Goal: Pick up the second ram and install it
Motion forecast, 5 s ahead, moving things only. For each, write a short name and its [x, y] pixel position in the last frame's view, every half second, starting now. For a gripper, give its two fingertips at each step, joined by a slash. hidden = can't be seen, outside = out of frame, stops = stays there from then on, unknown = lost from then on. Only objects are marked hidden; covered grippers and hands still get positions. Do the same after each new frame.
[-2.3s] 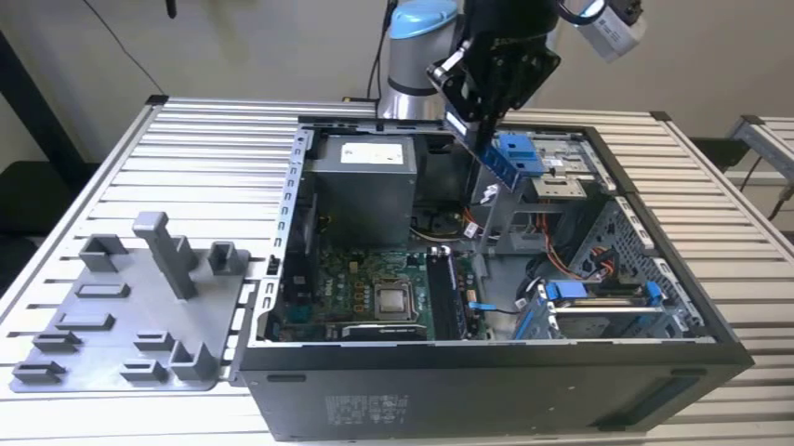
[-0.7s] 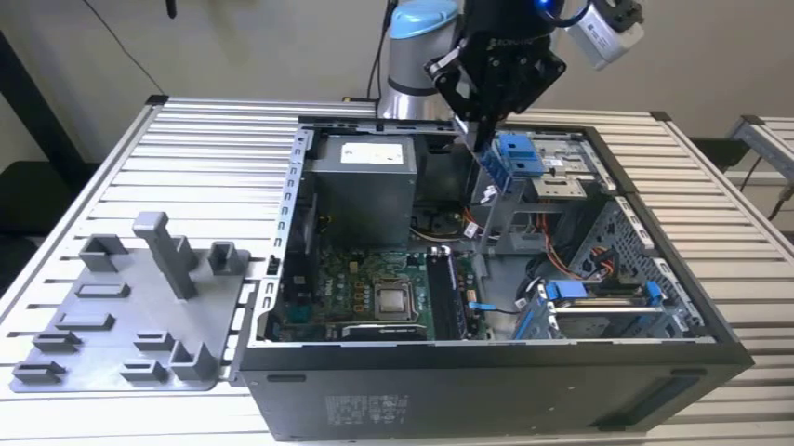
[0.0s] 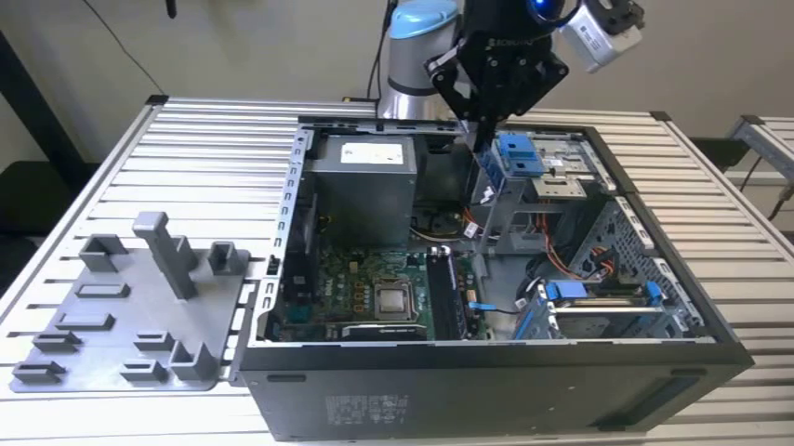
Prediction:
RAM stick: [481, 149] [481, 150] [481, 151] [481, 152] [481, 155] [480, 158] [478, 160] [476, 163] stops

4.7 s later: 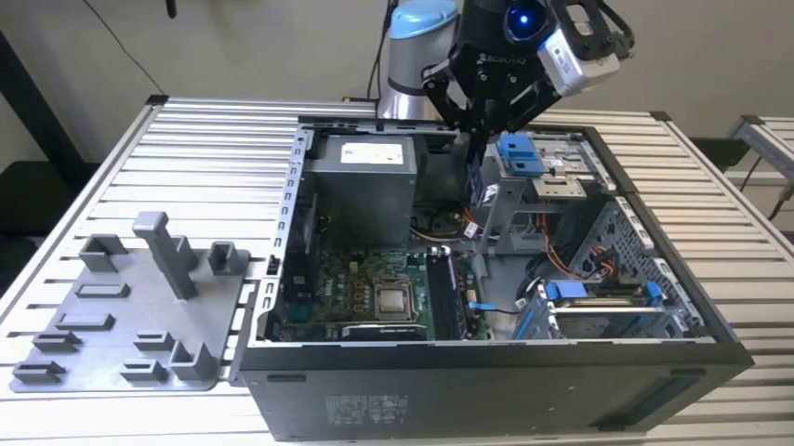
RAM stick: [475, 166] [474, 169] [474, 171] [473, 172] [473, 173] [473, 174] [473, 176] [472, 177] stops

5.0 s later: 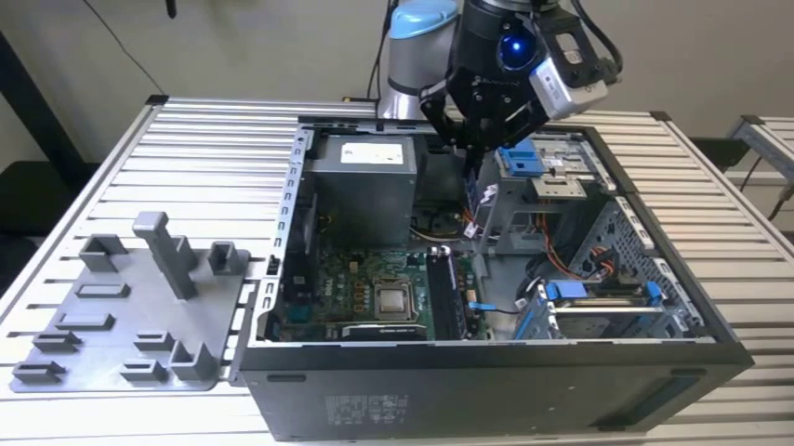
RAM stick: [471, 182] [471, 184] [470, 186] [470, 187] [469, 191] [469, 195] [468, 199] [466, 205] [465, 210] stops
gripper: [470, 171]/[467, 171] [470, 173]/[466, 173] [470, 175]/[466, 175] [469, 177]/[465, 176] [469, 179]/[465, 178] [468, 183]/[464, 183] [466, 189]/[463, 189] [465, 196]/[462, 196] [464, 201]/[460, 201] stops

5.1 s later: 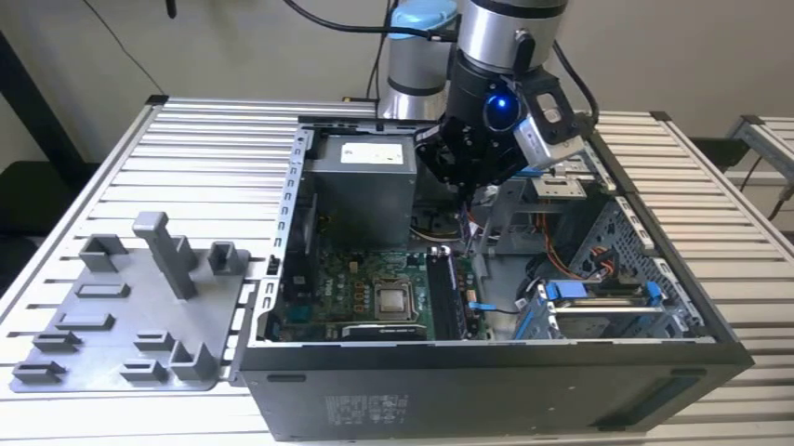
RAM stick: [464, 216] [463, 219] [462, 223] [462, 228] [461, 233] [460, 239] [458, 245] [457, 250] [456, 255] [454, 261] [452, 268]
gripper: [463, 203]/[460, 203] [463, 206]/[459, 205] [463, 211]/[459, 210] [462, 217]/[458, 217] [461, 225]/[458, 225] [460, 231]/[457, 231] [460, 236]/[456, 236] [459, 241]/[456, 241] [456, 247]/[453, 247] [453, 253]/[450, 253] [451, 260]/[448, 260]

